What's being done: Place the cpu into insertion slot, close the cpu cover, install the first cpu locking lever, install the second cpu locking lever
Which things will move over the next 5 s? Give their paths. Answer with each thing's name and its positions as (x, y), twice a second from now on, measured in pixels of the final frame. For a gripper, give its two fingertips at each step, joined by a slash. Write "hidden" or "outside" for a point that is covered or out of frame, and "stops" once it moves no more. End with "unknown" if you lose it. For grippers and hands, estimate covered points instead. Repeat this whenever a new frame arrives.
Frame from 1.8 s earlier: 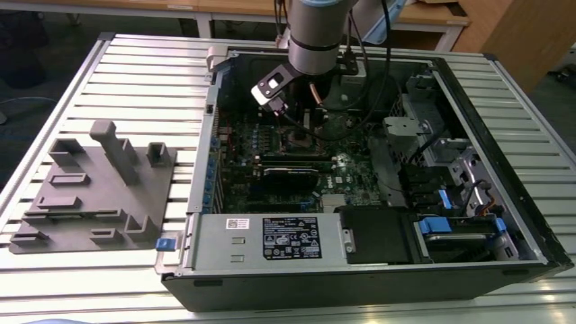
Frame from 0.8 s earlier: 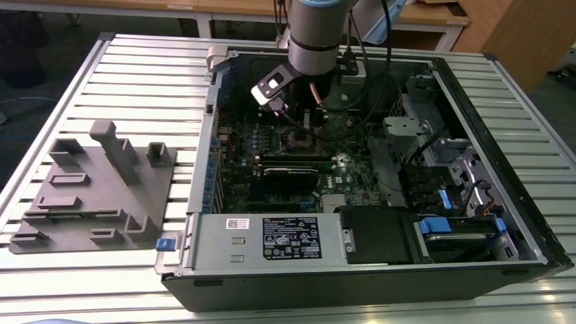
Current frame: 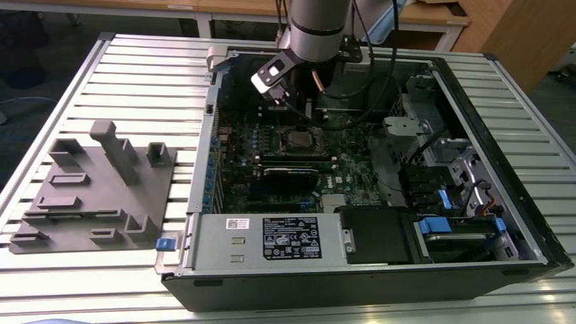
gripper: (302, 131)/(302, 131) (302, 128)/(302, 128) (302, 128)/(302, 127) (302, 127)/(302, 127) (302, 127)/(302, 127) (302, 127)/(302, 127) (302, 125)/(302, 124) (303, 123)/(303, 122) (303, 121)/(303, 120) stops

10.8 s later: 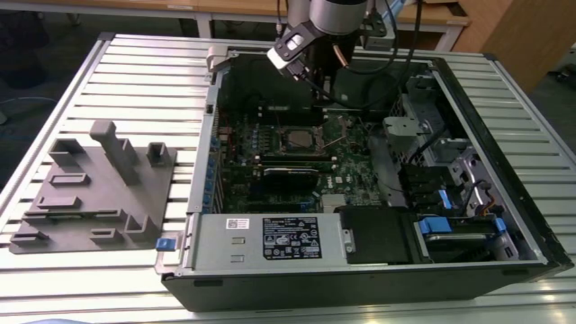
gripper: (317, 113)/(317, 112) (321, 113)/(321, 112) (328, 113)/(328, 113) (335, 113)/(334, 113) (343, 113)/(343, 113) (349, 114)/(349, 113) (352, 114)/(352, 113) (356, 114)/(356, 114) (357, 114)/(357, 114) (357, 115)/(357, 115) (356, 118)/(356, 118)

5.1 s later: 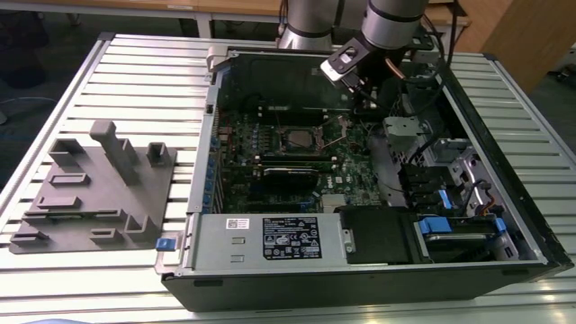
gripper: (355, 119)/(355, 119) (354, 122)/(354, 122) (354, 125)/(354, 125) (354, 126)/(354, 125) (353, 126)/(353, 125) (351, 126)/(351, 125) (349, 126)/(349, 125) (347, 126)/(347, 126) stops

